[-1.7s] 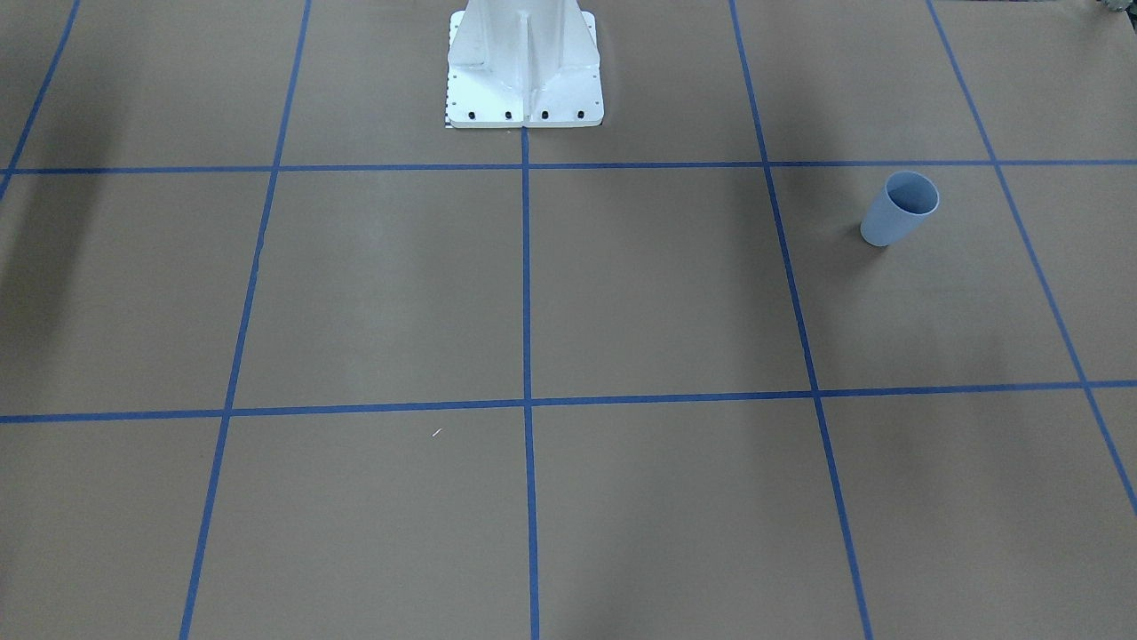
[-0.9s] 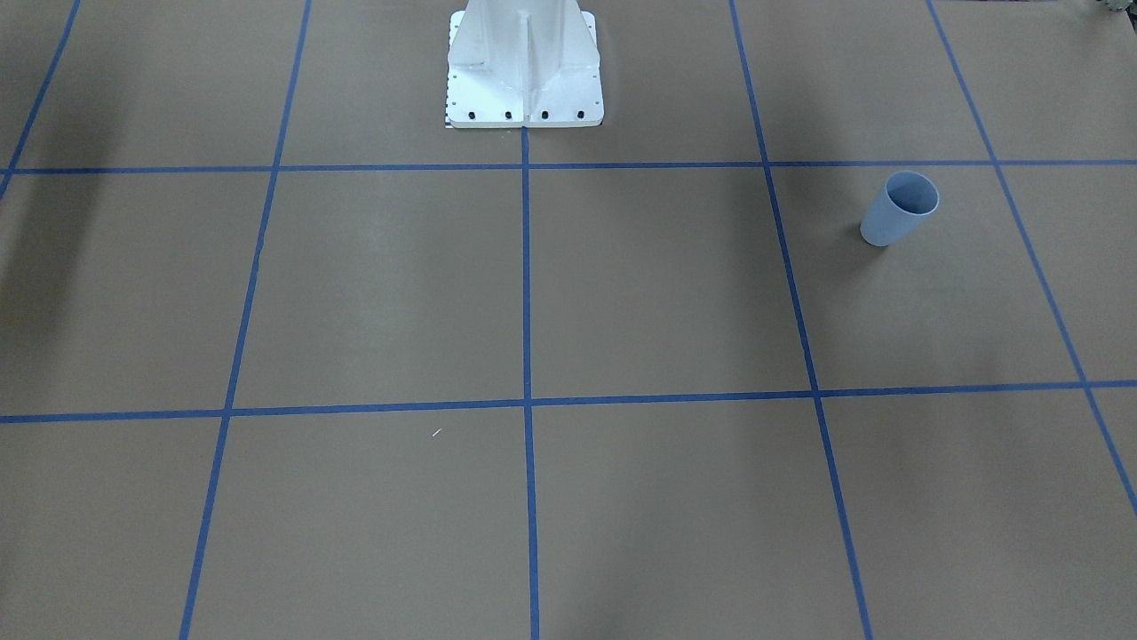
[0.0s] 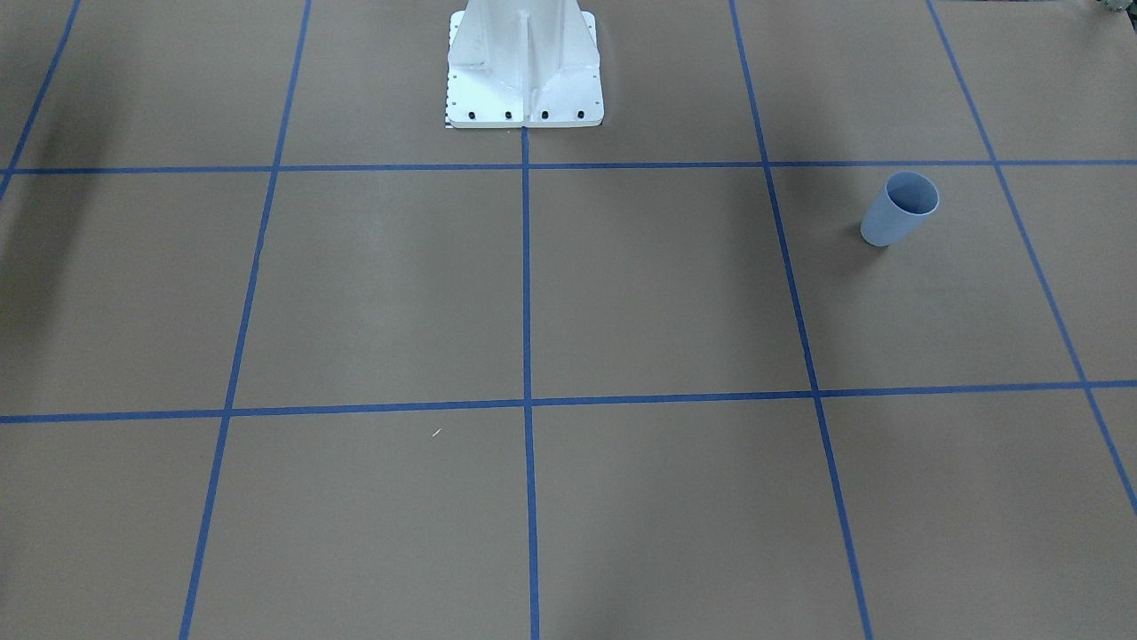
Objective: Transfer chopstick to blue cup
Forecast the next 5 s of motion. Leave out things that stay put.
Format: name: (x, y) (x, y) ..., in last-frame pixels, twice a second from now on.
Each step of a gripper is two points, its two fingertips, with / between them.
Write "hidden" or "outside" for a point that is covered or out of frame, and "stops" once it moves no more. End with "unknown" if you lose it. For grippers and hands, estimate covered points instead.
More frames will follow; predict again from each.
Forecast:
blue cup: (899, 208) (899, 208) (899, 208) (895, 207) (889, 205) (884, 203) (779, 218) (663, 236) (547, 254) (521, 260) (521, 260)
robot's left gripper: outside outside/(1099, 163) (1024, 204)/(966, 185) (972, 213)/(920, 200) (929, 217)/(913, 213) (895, 205)/(893, 204) (811, 241)/(808, 240) (621, 252)/(618, 251) (549, 259)/(546, 259) (545, 270)/(541, 270) (576, 264)/(520, 254)

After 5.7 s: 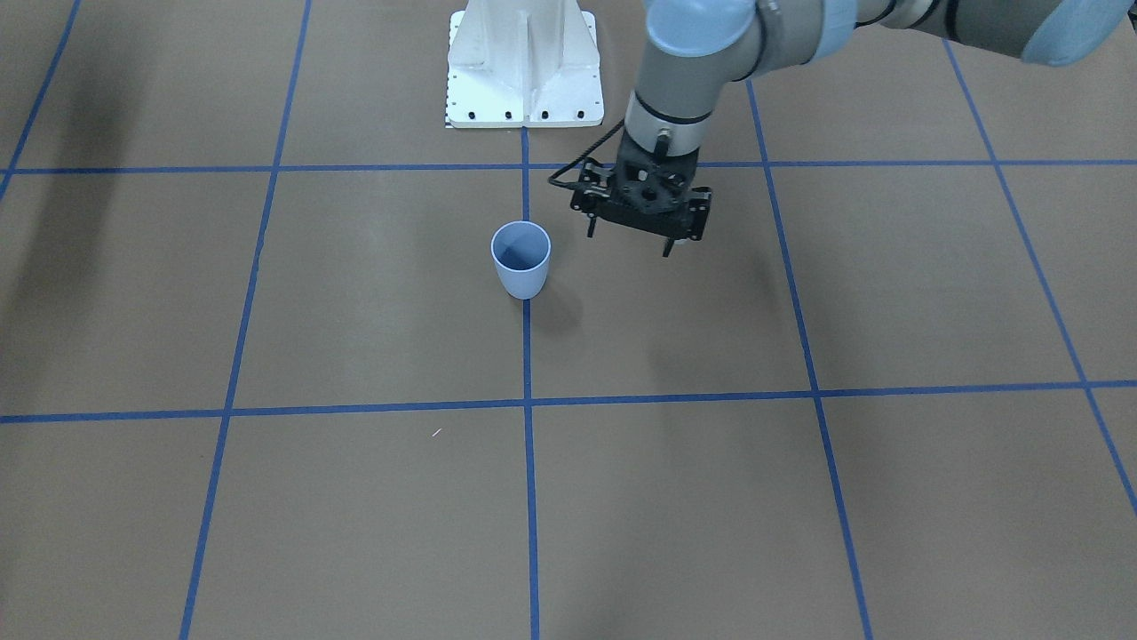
robot's left gripper: (795, 273)/(724, 247) (1063, 288)/(985, 251) outside/(1108, 217) outside/(1111, 213) outside/(1111, 213) outside/(1110, 213) outside/(1110, 214) outside/(1110, 214) outside/(1118, 214) outside/(1132, 218) outside

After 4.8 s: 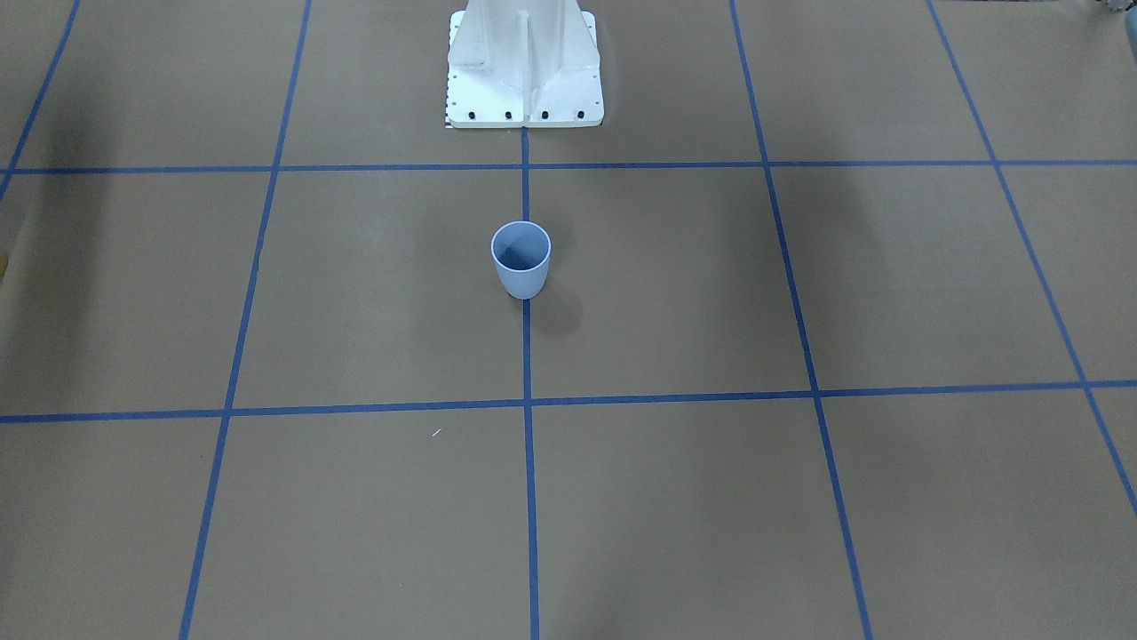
pink chopstick: hidden hidden hidden (366, 233) (403, 240) (444, 249) (486, 258) (498, 262) stops
robot's right gripper: outside outside (149, 257)/(143, 256) (342, 246)/(336, 243) (420, 242)/(414, 238) (441, 238)/(435, 235) (459, 246)/(453, 242) (491, 257)/(452, 236) (464, 269)/(386, 235) (217, 317)/(112, 296) outside

